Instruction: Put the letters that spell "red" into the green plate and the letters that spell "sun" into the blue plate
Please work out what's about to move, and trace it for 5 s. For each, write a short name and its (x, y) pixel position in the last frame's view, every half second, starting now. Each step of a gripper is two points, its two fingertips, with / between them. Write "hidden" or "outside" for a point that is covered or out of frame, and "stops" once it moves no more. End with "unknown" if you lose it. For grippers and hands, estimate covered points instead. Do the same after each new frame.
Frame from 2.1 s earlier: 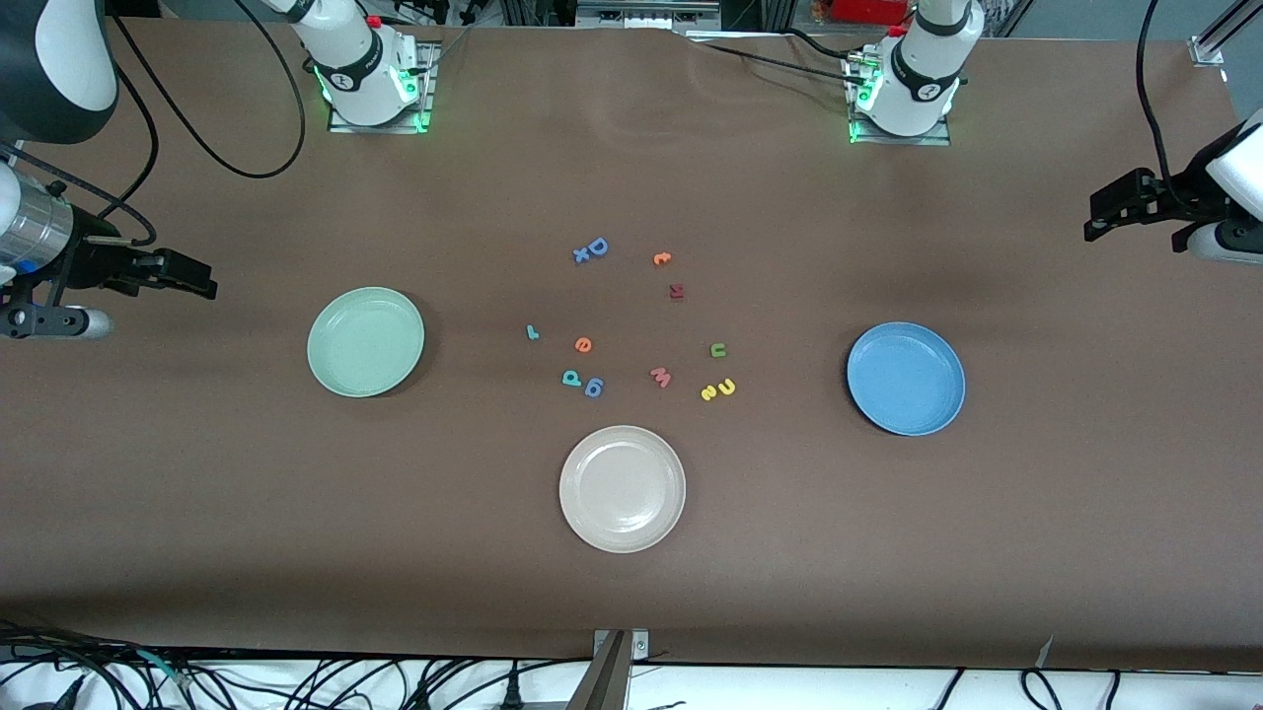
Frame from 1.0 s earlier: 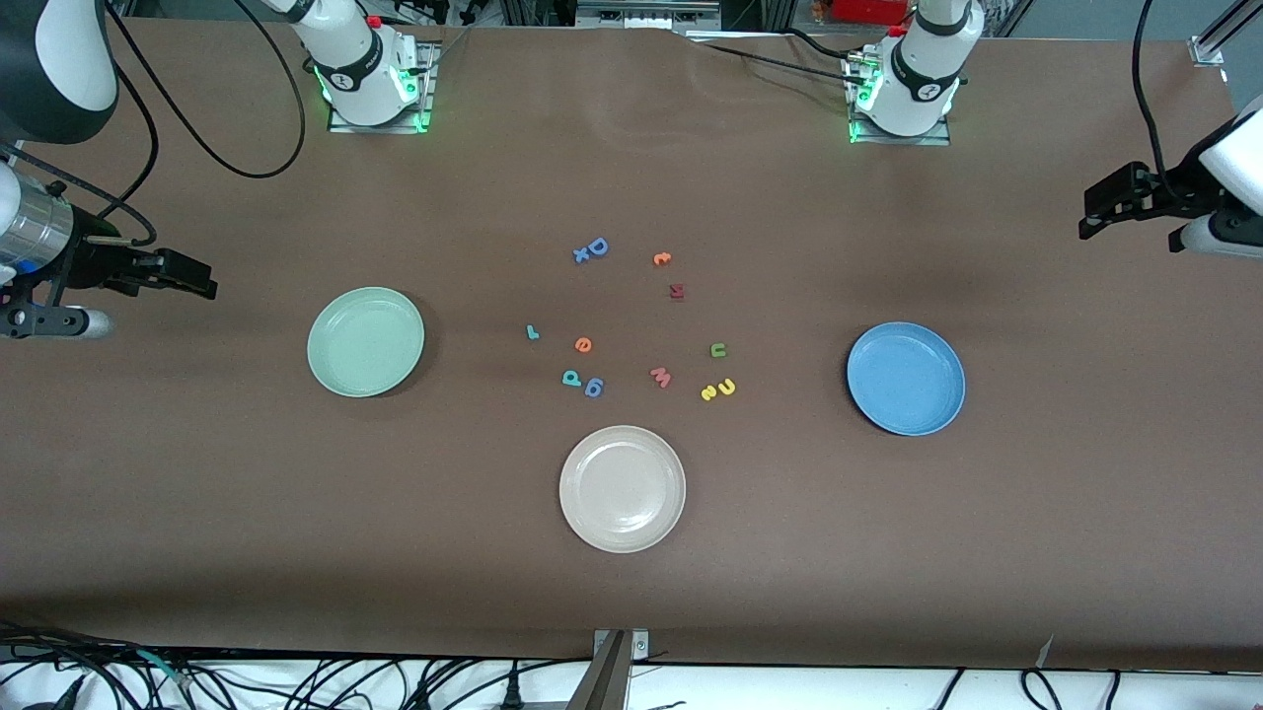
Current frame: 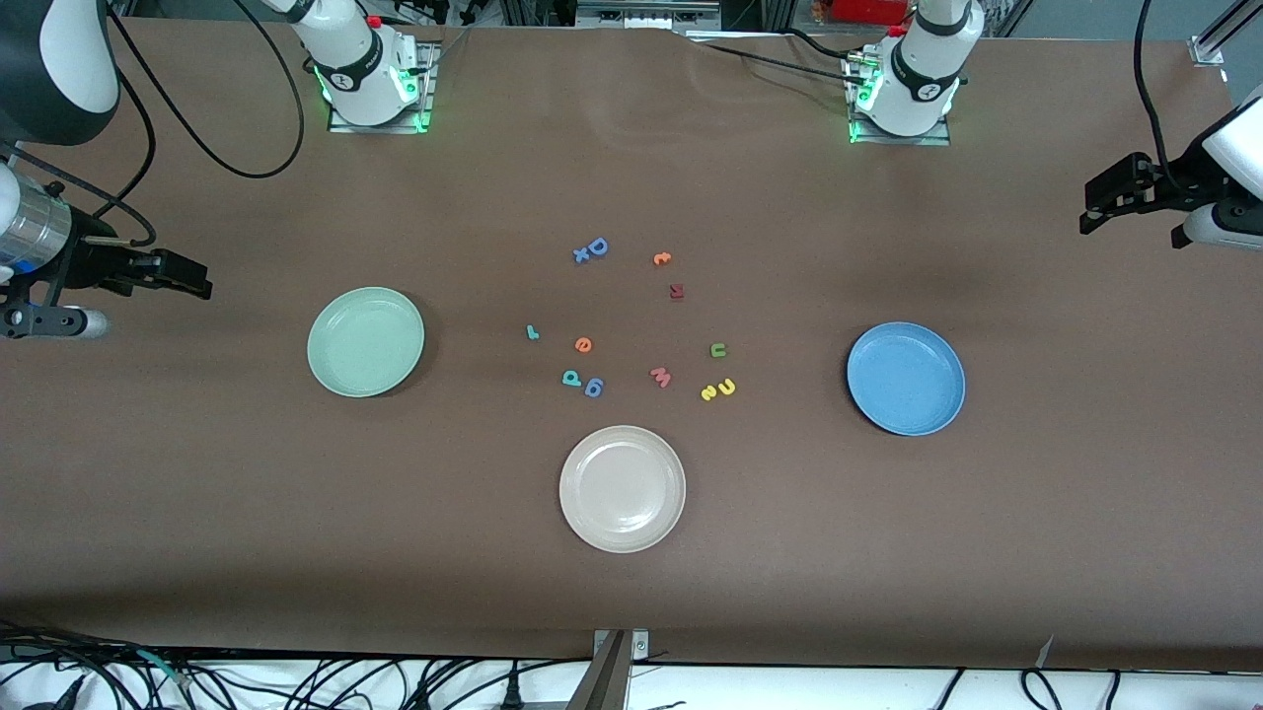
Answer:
robot's left gripper: (1084, 226)/(1168, 240) (1080, 231)/(1163, 244) (1077, 232)/(1160, 245) (1042, 238)/(1122, 255) (1013, 261)/(1087, 279) (903, 291)/(964, 316) (826, 341)/(881, 360) (753, 362)/(804, 378) (719, 368)/(761, 385) (710, 374)/(745, 389) (719, 380)/(738, 388)
robot's right gripper: (137, 290)/(207, 293) (134, 290)/(205, 293) (134, 290)/(205, 293) (134, 290)/(206, 293) (190, 310)/(259, 309) (311, 340)/(376, 338) (422, 347)/(481, 345) (469, 347)/(522, 344) (492, 341)/(542, 336) (509, 337)/(543, 333) (521, 334)/(546, 332)

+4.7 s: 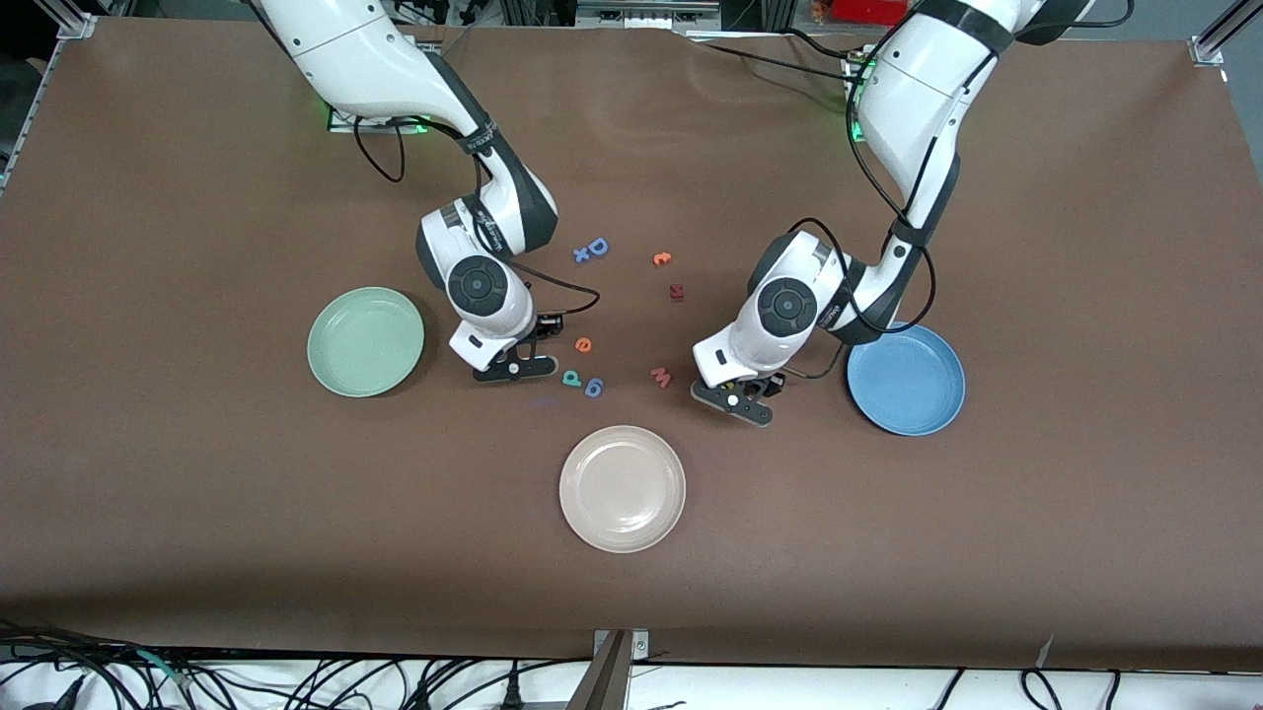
robot's left gripper: (710, 373)/(744, 388) (722, 382)/(735, 387) (755, 384)/(768, 390) (856, 395)/(869, 402) (876, 388)/(888, 395) (866, 382)/(904, 406) (793, 364)/(837, 388) (702, 359)/(746, 376) (690, 371)/(731, 389) (689, 374)/(720, 391) (703, 388)/(714, 393)
robot's right gripper: (513, 337)/(544, 333) (521, 334)/(545, 332) (529, 334)/(538, 333) (528, 335)/(538, 334) (467, 346)/(478, 345) (364, 355)/(376, 353) (336, 347)/(346, 346) (337, 348)/(367, 345) (340, 353)/(386, 350) (431, 346)/(476, 350) (501, 354)/(551, 364)

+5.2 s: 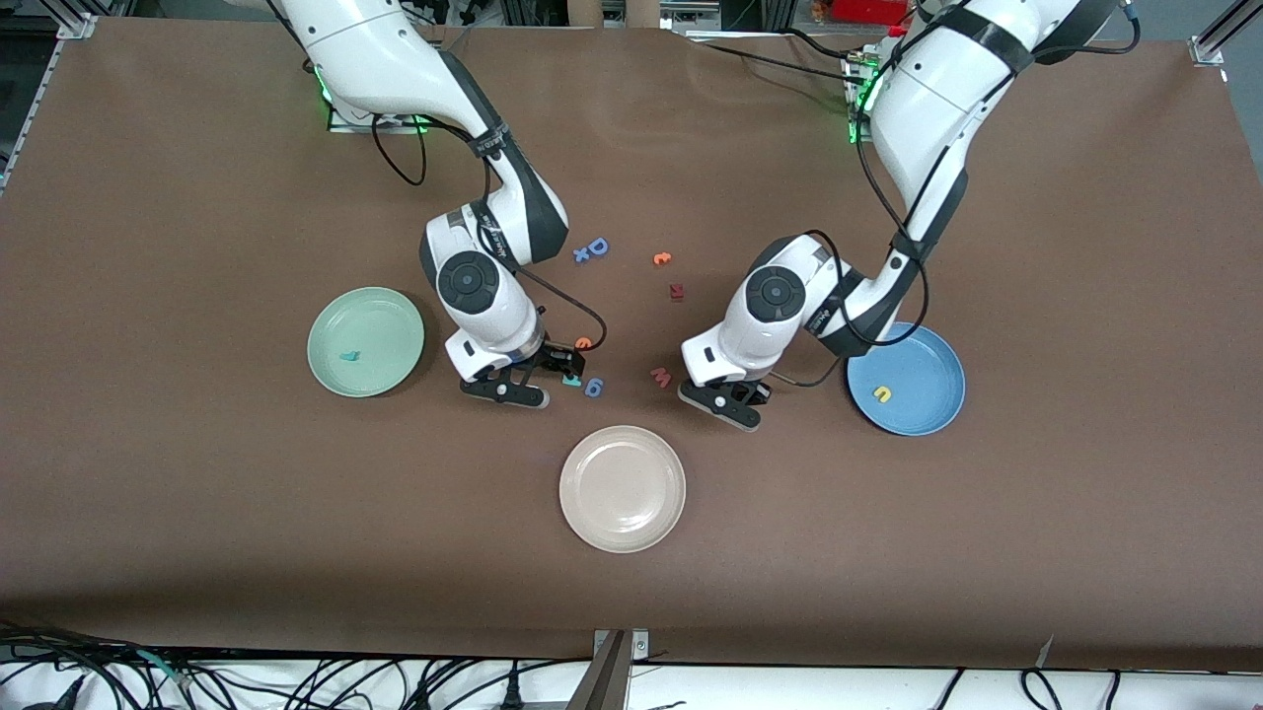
blue letter g: (592, 387) (592, 387) hidden hidden hidden hidden hidden hidden hidden hidden (560, 394)
robot's left gripper: (713, 394)/(724, 399) (800, 394)/(811, 400) (891, 377)/(902, 383) (903, 352)/(916, 359) (870, 334)/(914, 364) (788, 313)/(838, 335) (704, 320)/(755, 328) (687, 341)/(737, 344) (689, 350)/(736, 351) (700, 351)/(723, 351) (710, 348)/(724, 349)
robot's right gripper: (521, 365)/(570, 373) (542, 378)/(590, 380) (556, 380)/(599, 377) (554, 384)/(594, 380) (559, 387)/(582, 384) (560, 386)/(581, 384) (555, 381)/(577, 379) (557, 380)/(575, 378) (557, 379)/(573, 378) (522, 375)/(540, 374) (427, 378)/(446, 375)

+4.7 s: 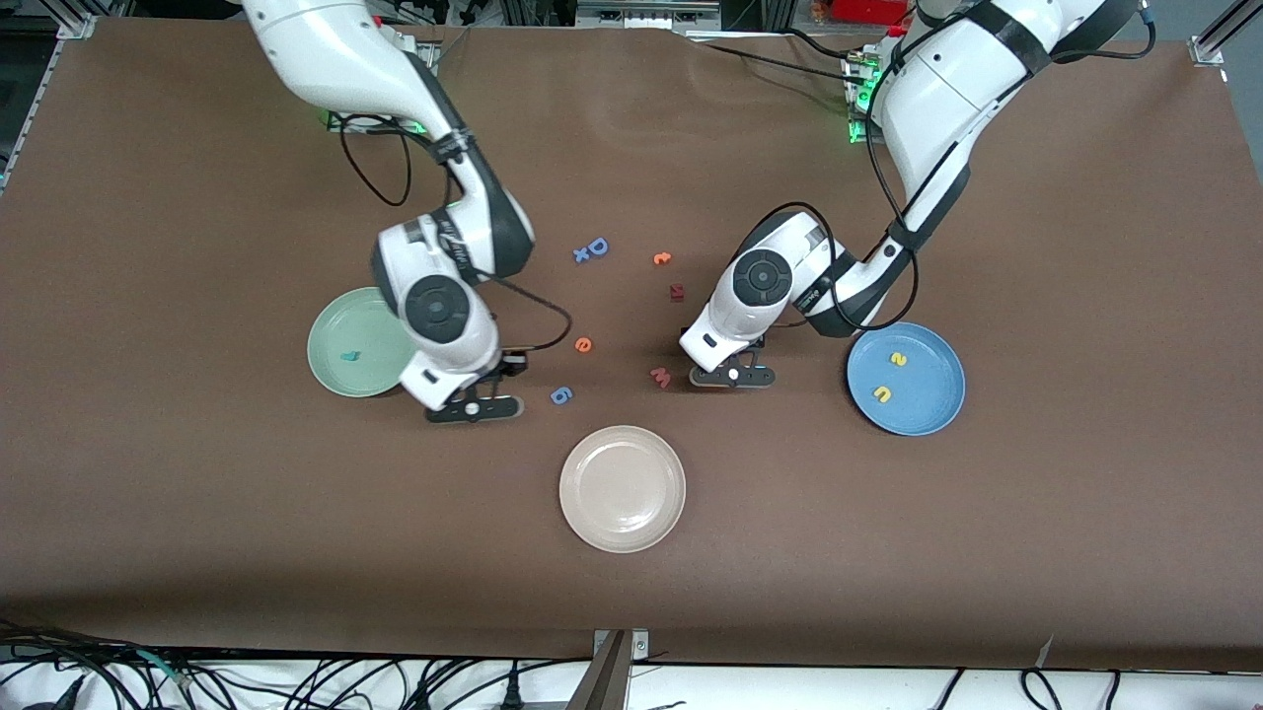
robot's left gripper: (704, 350)/(718, 350) (734, 346)/(749, 346) (828, 369)/(844, 372) (907, 392)/(923, 397) (920, 392)/(942, 399) (892, 386)/(947, 403) (941, 349)/(1009, 359) (991, 319)/(1069, 327) (1002, 291)/(1078, 299) (996, 259)/(1072, 270) (1004, 260)/(1079, 270)
robot's right gripper: (481, 377)/(499, 375) (370, 378)/(389, 375) (352, 356)/(369, 352) (344, 355)/(390, 347) (430, 339)/(475, 341) (533, 319)/(581, 333) (552, 326)/(596, 339) (560, 333)/(593, 342) (562, 342)/(595, 349) (568, 344)/(590, 349) (573, 345)/(588, 349)

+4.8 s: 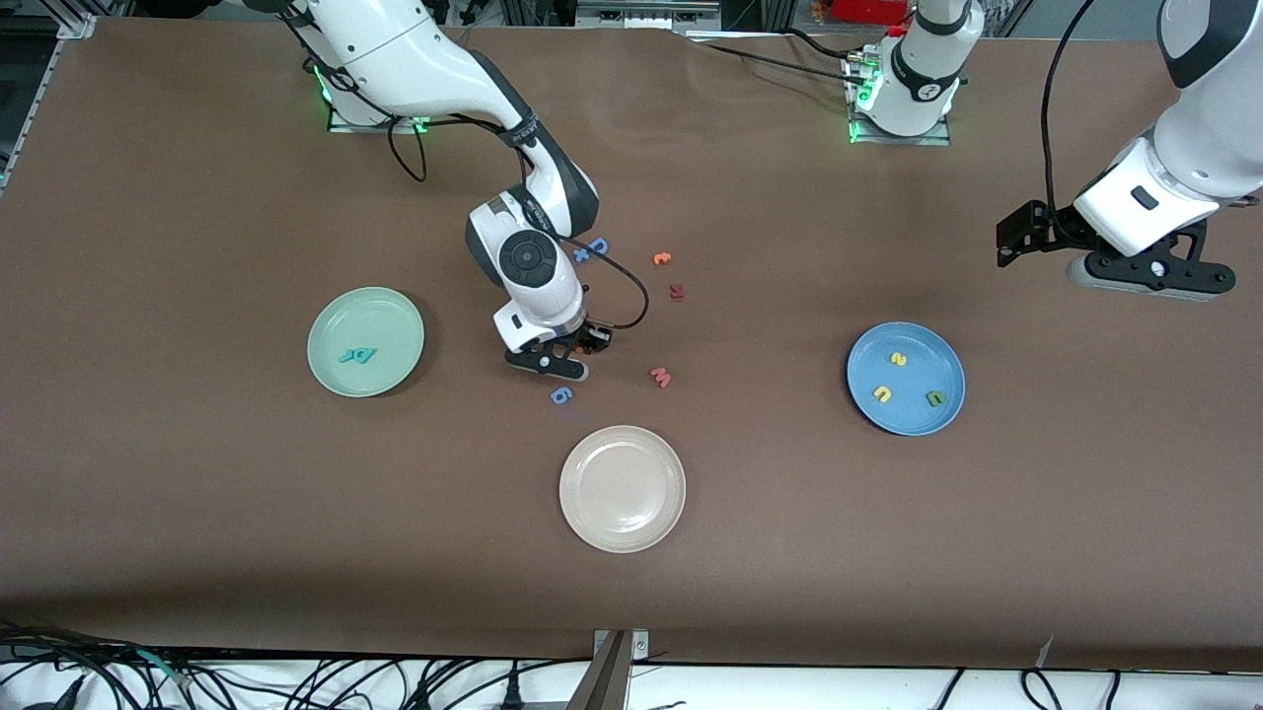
orange letter e: (582, 343) hidden hidden hidden hidden hidden hidden hidden (381, 325) stops
robot's right gripper: (573, 345)/(589, 349) (573, 345)/(588, 349) (516, 351)/(532, 354) (431, 355)/(449, 356) (365, 349)/(382, 348) (358, 328)/(375, 327) (363, 326)/(392, 325) (328, 343)/(382, 341) (278, 335)/(336, 334) (184, 311)/(253, 311) (169, 309)/(241, 309)

